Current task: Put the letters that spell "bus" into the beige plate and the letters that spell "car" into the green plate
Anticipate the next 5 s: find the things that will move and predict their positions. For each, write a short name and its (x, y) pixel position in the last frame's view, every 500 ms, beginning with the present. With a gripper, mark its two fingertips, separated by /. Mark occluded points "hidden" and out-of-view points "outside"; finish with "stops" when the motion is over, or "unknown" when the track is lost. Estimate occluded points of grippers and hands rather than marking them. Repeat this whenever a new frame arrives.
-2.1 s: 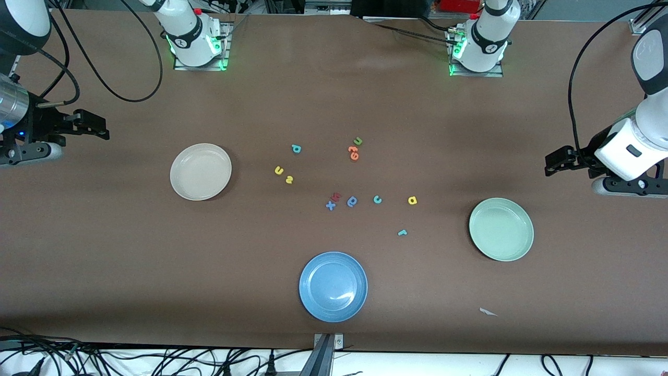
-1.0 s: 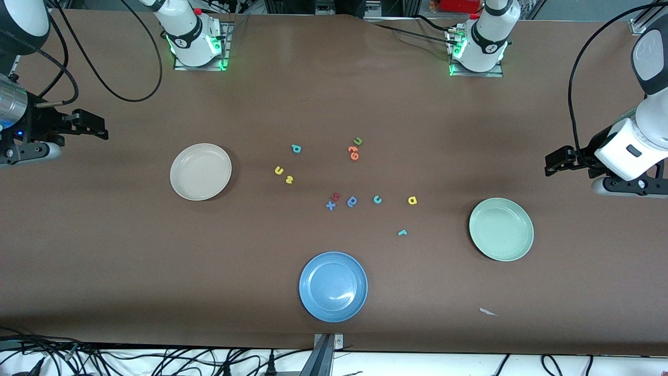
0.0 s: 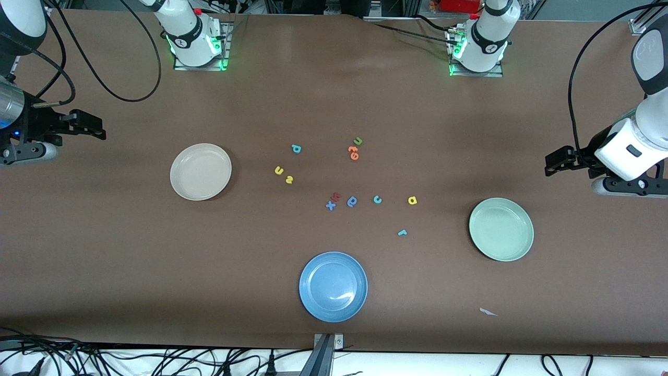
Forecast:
robot's left gripper: (548, 172)/(588, 174) (547, 172)/(588, 174) (547, 172)/(588, 174) (547, 172)/(587, 174) (547, 172)/(587, 175) (547, 173)/(587, 175) (547, 173)/(587, 175) (547, 173)/(587, 175) (546, 173)/(586, 175) (524, 178)/(562, 181) (448, 196)/(482, 196)

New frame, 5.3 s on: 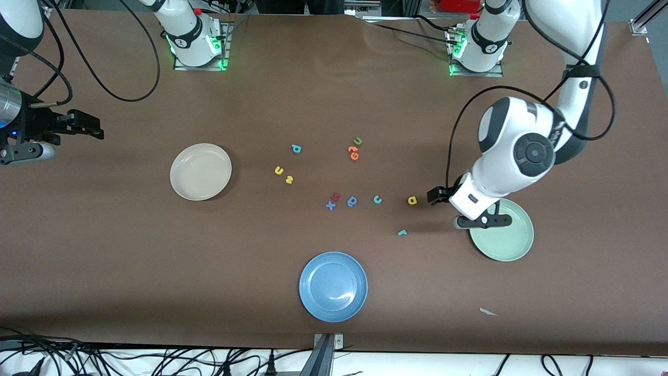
yellow letter a: (412, 200) hidden hidden hidden hidden hidden hidden hidden hidden (509, 233) (509, 233)
robot's left gripper: (432, 201)/(463, 200) (399, 201)/(427, 197) (398, 203)/(424, 200) (401, 203)/(421, 200) (406, 203)/(416, 201) (407, 203)/(415, 202) (427, 211)/(436, 210) (488, 223)/(497, 225) (473, 227)/(497, 233) (418, 229)/(446, 225) (398, 241)/(421, 231)
robot's right gripper: (62, 141)/(101, 136) (62, 141)/(102, 136) (79, 148)/(115, 142) (115, 165)/(149, 157) (146, 169)/(179, 162) (209, 174)/(240, 170) (232, 169)/(260, 166) (255, 171)/(282, 168) (267, 168)/(292, 165) stops

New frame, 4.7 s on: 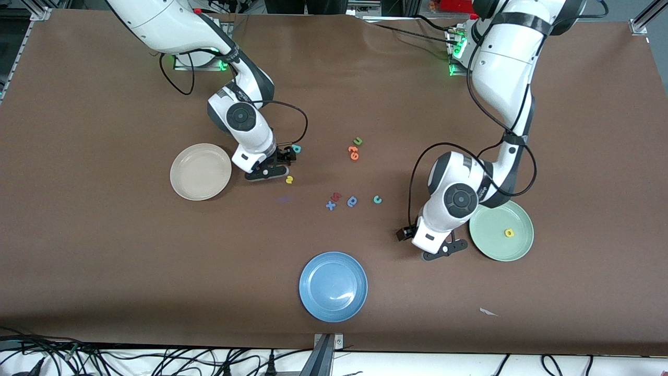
robot's left gripper: (404, 236)/(430, 228) (396, 243)/(417, 232) (395, 241)/(411, 232) (392, 239)/(406, 231) (393, 238)/(405, 231) (396, 237)/(404, 232) (397, 236)/(404, 232) (422, 237)/(430, 234) (484, 238)/(493, 237) (493, 230)/(502, 230) (486, 225)/(506, 226)
robot's right gripper: (263, 168)/(288, 164) (263, 169)/(288, 163) (268, 170)/(291, 164) (270, 173)/(293, 165) (271, 175)/(291, 168) (272, 175)/(288, 170) (273, 176)/(283, 173) (269, 179)/(279, 176) (249, 182)/(258, 180) (204, 188)/(214, 185) (191, 185)/(213, 178)

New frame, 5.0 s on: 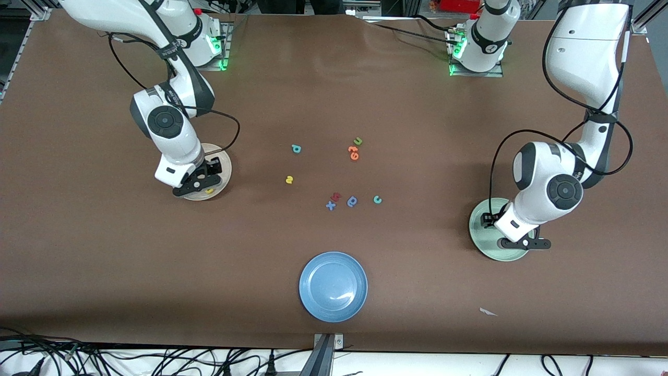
teal letter c: (377, 200) (377, 200) (377, 200) hidden hidden hidden hidden hidden hidden hidden (481, 219)
yellow letter s: (289, 180) (289, 180) (289, 180) hidden hidden hidden hidden hidden hidden hidden (207, 178)
robot's left gripper: (486, 225)/(505, 225) (438, 221)/(466, 217) (387, 211)/(411, 200) (373, 207)/(395, 193) (368, 204)/(387, 193) (372, 202)/(382, 196) (374, 201)/(380, 198) (385, 203)/(392, 200) (447, 214)/(454, 213) (491, 219)/(500, 221) (502, 225)/(531, 230)
robot's right gripper: (191, 185)/(212, 179) (212, 177)/(240, 170) (253, 176)/(281, 173) (274, 179)/(300, 178) (276, 183)/(301, 182) (277, 184)/(297, 183) (280, 184)/(294, 184) (284, 184)/(291, 184) (283, 184)/(290, 183) (244, 185)/(250, 184) (202, 180)/(211, 178)

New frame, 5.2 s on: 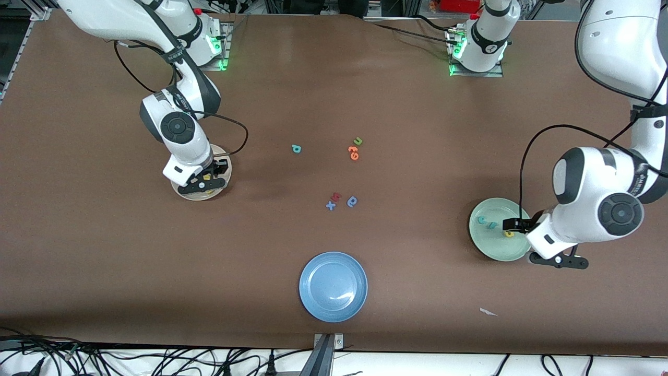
robot's left gripper: (508, 228)/(541, 231) (536, 218)/(572, 219) (557, 190)/(600, 191) (559, 173)/(600, 173) (563, 169)/(604, 168) stops
robot's right gripper: (203, 179)/(215, 177) (243, 164)/(265, 163) (271, 149)/(297, 149) (283, 145)/(307, 144) (284, 147)/(307, 146) (288, 149)/(305, 148) (292, 150)/(301, 149) (290, 152)/(299, 152) (243, 170)/(253, 169) (198, 182)/(209, 181) (195, 175)/(218, 172)

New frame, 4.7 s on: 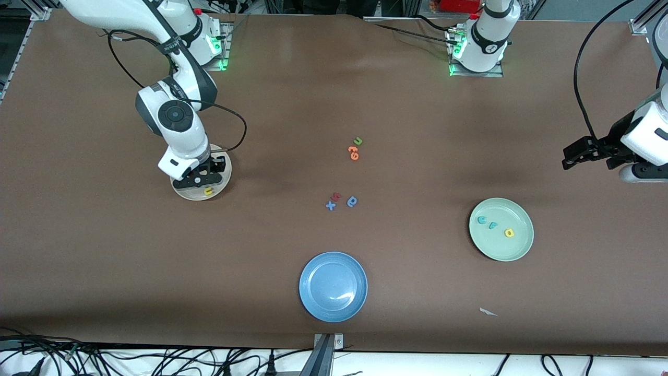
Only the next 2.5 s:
robot's right gripper: (196, 179)/(213, 176) (193, 173)/(218, 171) (177, 170)/(207, 168) (136, 161)/(168, 157) (88, 141)/(128, 137) (78, 141)/(118, 138)

